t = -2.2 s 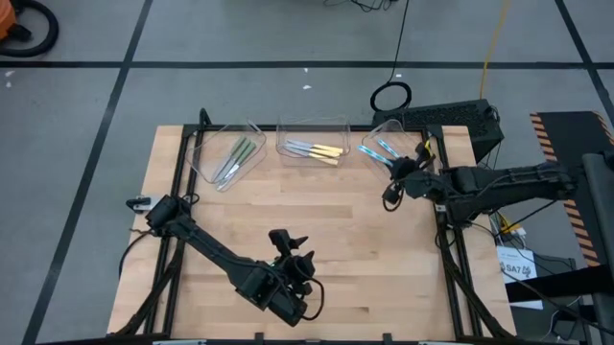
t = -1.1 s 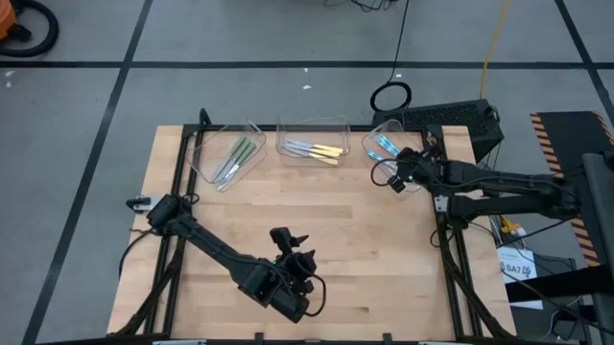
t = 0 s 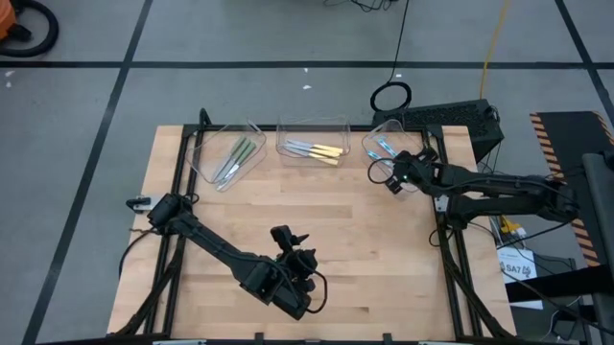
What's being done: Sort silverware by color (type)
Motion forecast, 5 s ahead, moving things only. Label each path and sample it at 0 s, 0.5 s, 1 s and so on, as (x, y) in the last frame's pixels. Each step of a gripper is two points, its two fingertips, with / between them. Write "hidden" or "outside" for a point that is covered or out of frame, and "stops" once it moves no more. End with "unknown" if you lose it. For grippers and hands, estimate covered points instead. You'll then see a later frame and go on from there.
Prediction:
robot's left gripper: (308, 233)/(315, 247) (309, 233)/(315, 247) (309, 233)/(315, 247) (309, 233)/(315, 247) (311, 224)/(314, 236) (322, 215)/(322, 218) (318, 204)/(319, 208) (302, 192)/(303, 195) (300, 197)/(301, 200) (288, 203)/(288, 207) (273, 200)/(273, 203)
robot's right gripper: (399, 162)/(401, 160) (394, 155)/(396, 153) (391, 154)/(393, 153) (391, 157)/(394, 154) (387, 152)/(394, 146) (380, 181)/(383, 171) (380, 200)/(380, 200) (376, 204)/(376, 204) (376, 208)/(376, 208) (376, 215)/(376, 215) (377, 216)/(377, 216)

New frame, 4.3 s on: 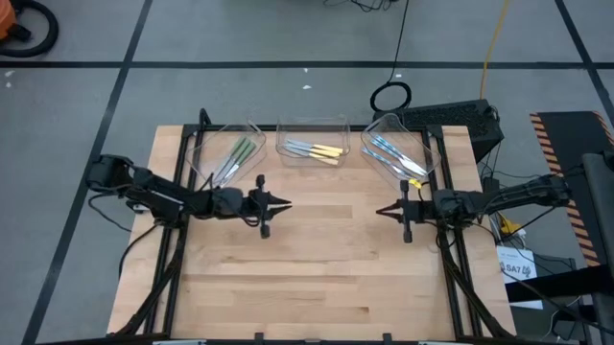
robot's left gripper: (292, 203)/(293, 206) (278, 201)/(278, 204) (267, 200)/(267, 203) (262, 200)/(263, 203) (258, 199)/(258, 202) (253, 197)/(254, 201) (241, 195)/(242, 198) (241, 201)/(241, 204) stops

